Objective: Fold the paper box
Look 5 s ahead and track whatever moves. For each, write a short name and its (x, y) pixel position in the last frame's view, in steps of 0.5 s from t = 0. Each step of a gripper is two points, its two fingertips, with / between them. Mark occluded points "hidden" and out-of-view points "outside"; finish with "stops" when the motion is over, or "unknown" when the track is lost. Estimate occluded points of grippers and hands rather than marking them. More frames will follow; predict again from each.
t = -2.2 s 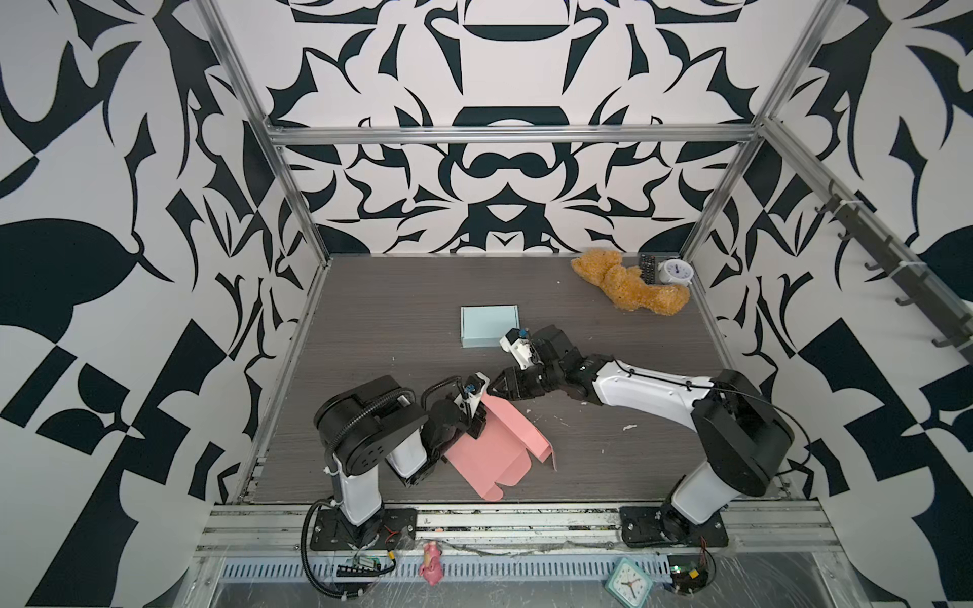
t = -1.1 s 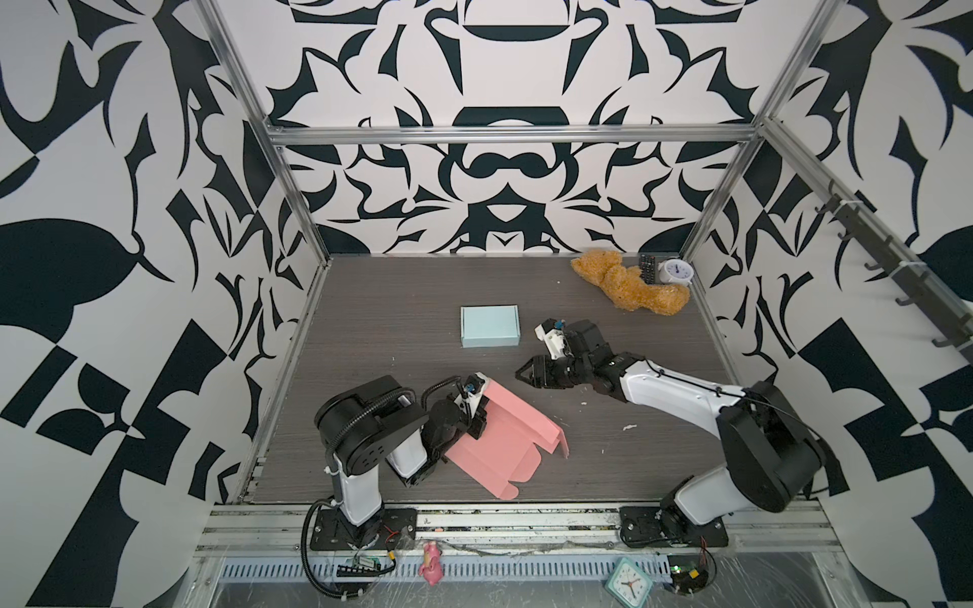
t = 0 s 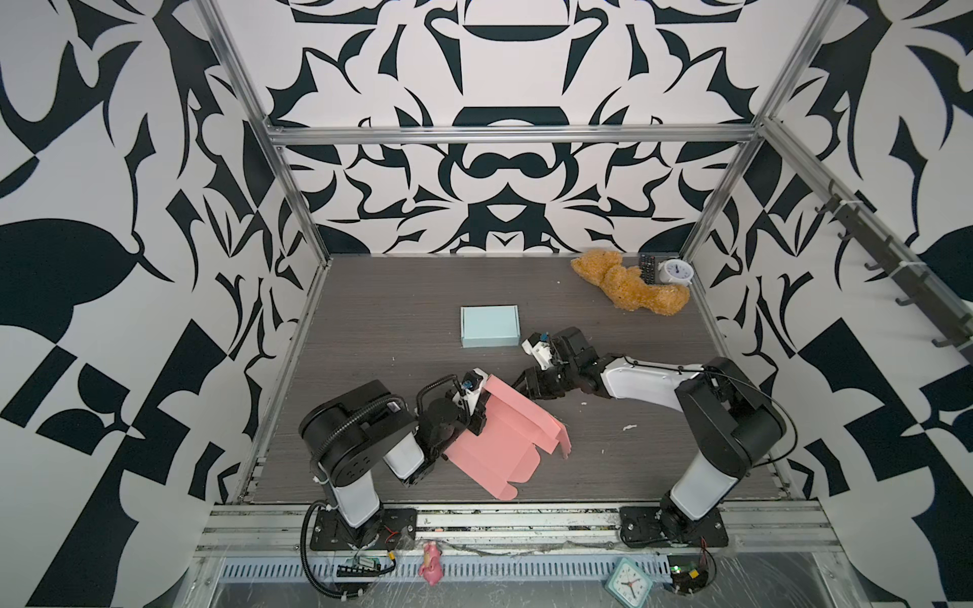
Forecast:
pink paper box: (506, 438) (506, 438) (507, 426) (507, 421) (505, 425) (506, 427) (507, 426) (509, 425) (512, 423) (517, 416) (517, 416)
robot's left gripper: (486, 386)/(491, 389) (487, 386)/(489, 388) (484, 370)/(486, 371) (475, 377)/(477, 378) (473, 383)/(476, 383) (477, 380)/(479, 381) (478, 380)/(481, 380) (481, 379)/(483, 380) (480, 378)/(483, 378) (476, 375)/(478, 376) (470, 373)/(473, 373)
robot's right gripper: (510, 392)/(520, 392) (517, 385)/(529, 384) (548, 373)/(559, 368) (562, 382)/(562, 382) (557, 389)/(558, 389) (553, 390)/(554, 389) (543, 391)/(543, 390) (540, 390)/(540, 389) (546, 389)/(547, 388) (569, 402)/(570, 401) (567, 416)/(567, 416)

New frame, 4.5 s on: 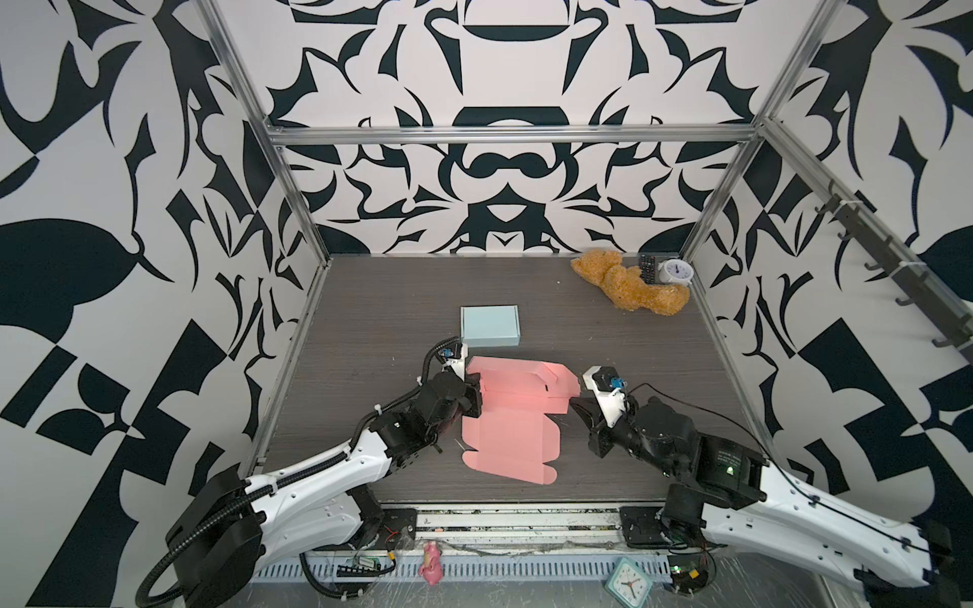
pink paper box: (517, 416) (517, 416) (517, 414) (516, 414) (515, 415) (515, 415) (514, 418) (511, 420) (500, 415) (495, 420) (493, 429)
robot's right gripper: (569, 402)/(570, 401) (567, 416)/(567, 416) (557, 411)/(557, 411) (557, 405)/(557, 404) (545, 402)/(546, 401) (548, 394)/(549, 394) (541, 394)/(542, 393) (546, 392)/(547, 391) (551, 387)/(556, 381) (560, 365)/(566, 359) (537, 394)/(540, 385)

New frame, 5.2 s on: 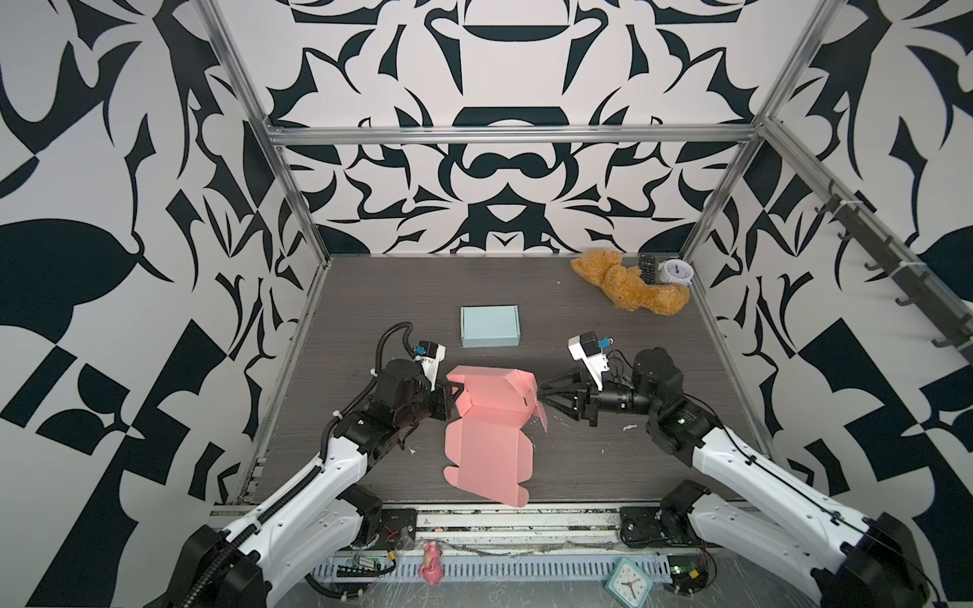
pink paper box: (493, 432) (493, 434) (491, 436) (489, 431) (492, 427) (498, 423) (505, 419) (512, 414) (517, 412) (523, 407) (525, 403)
robot's left gripper: (460, 386)/(462, 387) (461, 387)/(463, 388) (462, 389)/(464, 389) (458, 388)/(460, 388) (455, 386)/(457, 386) (460, 382)/(463, 382) (470, 381)/(473, 381) (475, 378)/(478, 378) (478, 377)/(481, 377) stops
robot's right gripper: (538, 396)/(540, 385) (534, 396)/(536, 388) (526, 401)/(528, 392) (518, 398)/(523, 390) (505, 397)/(512, 389) (515, 389)/(525, 381) (522, 381)/(535, 372) (535, 374)/(544, 369) (538, 374)/(549, 368) (546, 371)/(553, 367) (548, 367)/(553, 364)

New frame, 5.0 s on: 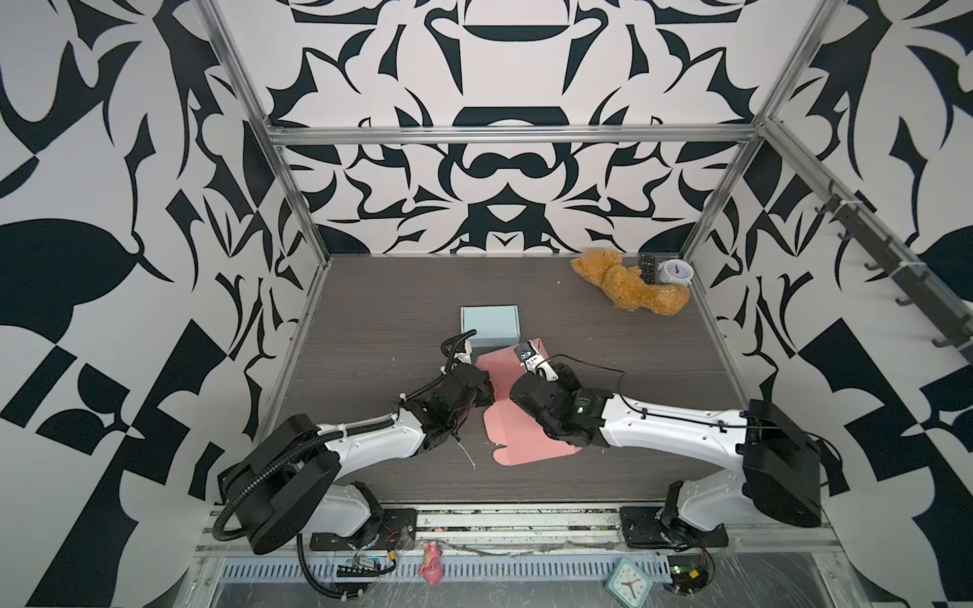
pink paper box: (525, 403) (525, 400) (523, 397) (523, 395) (522, 396) (520, 400) (515, 401) (517, 409) (508, 432) stops
robot's left gripper: (484, 374)/(486, 373) (484, 374)/(486, 373) (484, 373)/(486, 373) (483, 372)/(485, 371) (482, 371)/(485, 370) (482, 372)/(484, 371) (481, 372)/(483, 372) (483, 367)/(485, 368) (493, 379)/(496, 380) (503, 383)/(506, 385) (507, 382)/(510, 385)
robot's right gripper: (548, 367)/(553, 364) (546, 362)/(550, 360) (543, 357)/(545, 355) (542, 356)/(545, 354) (542, 355)/(545, 353) (536, 358)/(544, 354) (523, 369)/(546, 356) (533, 368)/(567, 350) (518, 376)/(547, 358) (515, 380)/(541, 367) (514, 394)/(538, 383)

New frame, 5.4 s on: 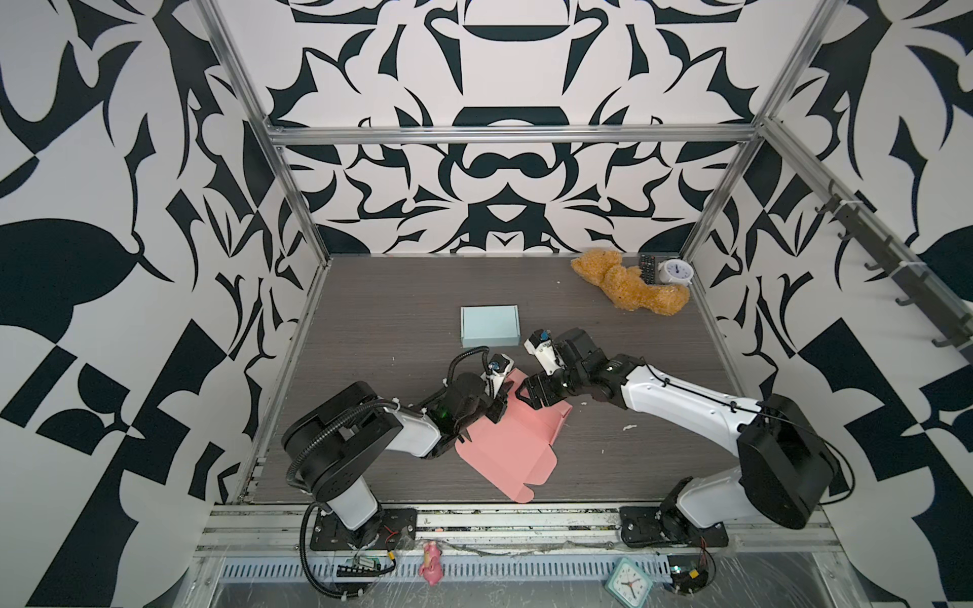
pink paper box: (514, 433) (514, 433) (516, 430) (519, 425) (524, 420) (526, 417) (528, 415) (528, 413) (530, 412) (531, 412) (518, 404)
robot's left gripper: (507, 379)/(512, 383) (504, 380)/(512, 387) (501, 384)/(513, 393) (487, 384)/(503, 392) (472, 400)/(497, 406) (450, 432)/(486, 428) (465, 442)/(496, 434) (487, 433)/(501, 427) (491, 427)/(497, 424) (493, 422)/(495, 421) (494, 398)/(495, 398)
robot's right gripper: (517, 394)/(540, 384) (523, 393)/(543, 384) (534, 387)/(552, 381) (544, 382)/(561, 379) (550, 383)/(567, 380) (553, 384)/(571, 382) (553, 383)/(570, 382) (553, 383)/(569, 382) (560, 375)/(579, 372) (575, 369)/(595, 364) (570, 356)/(587, 345)

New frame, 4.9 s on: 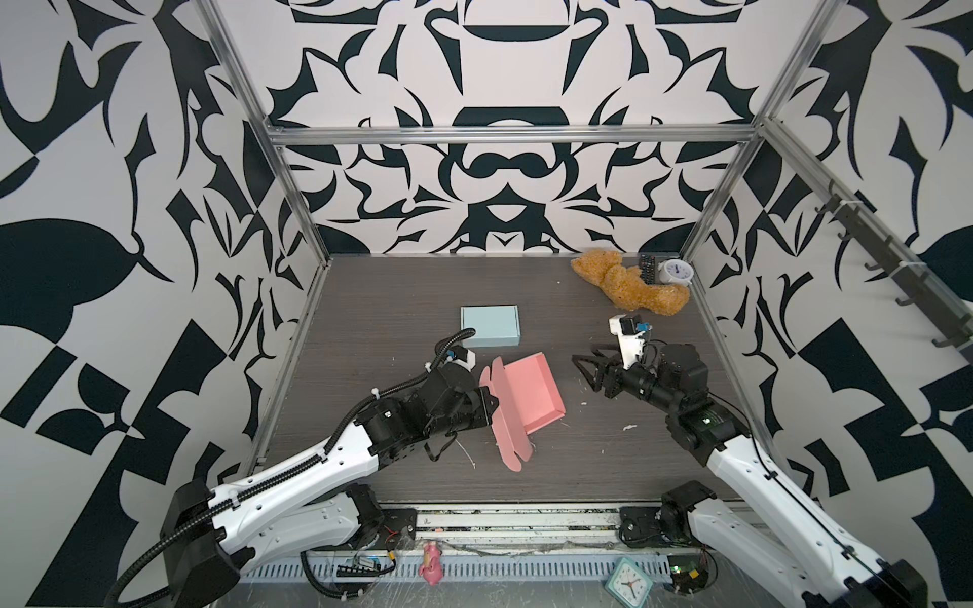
pink paper box: (520, 404) (510, 403) (513, 431) (511, 440) (508, 445) (505, 445) (505, 434) (512, 416) (519, 401) stops
robot's left gripper: (496, 402)/(497, 402) (491, 386)/(493, 387) (495, 408)/(497, 409) (492, 418)/(494, 419) (492, 414)/(494, 416) (491, 408)/(494, 411) (471, 390)/(499, 410) (468, 376)/(496, 392) (469, 373)/(495, 385) (467, 367)/(489, 376) (475, 373)/(493, 381)
robot's right gripper: (573, 357)/(590, 348) (557, 360)/(570, 345) (527, 391)/(536, 363) (518, 408)/(521, 382) (517, 408)/(518, 400) (518, 404)/(518, 403) (524, 396)/(524, 394) (537, 382)/(537, 381) (551, 373)/(551, 372) stops

